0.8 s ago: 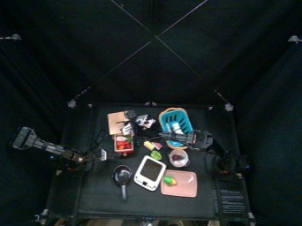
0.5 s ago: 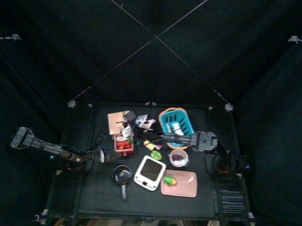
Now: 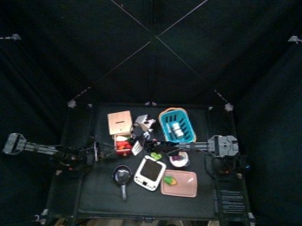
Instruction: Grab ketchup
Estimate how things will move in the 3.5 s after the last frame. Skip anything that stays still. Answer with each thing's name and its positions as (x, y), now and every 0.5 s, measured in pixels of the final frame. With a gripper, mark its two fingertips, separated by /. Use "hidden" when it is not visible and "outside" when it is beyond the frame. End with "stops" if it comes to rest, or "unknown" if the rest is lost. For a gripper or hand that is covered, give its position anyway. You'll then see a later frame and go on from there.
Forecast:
left gripper: (117, 151)/(117, 149) (114, 141)/(113, 139) (113, 138)/(113, 136) stops
right gripper: (128, 146)/(137, 135) (130, 146)/(139, 135) (129, 148)/(136, 137) (127, 149)/(132, 138) (125, 149)/(129, 138) (123, 149)/(128, 138) stops

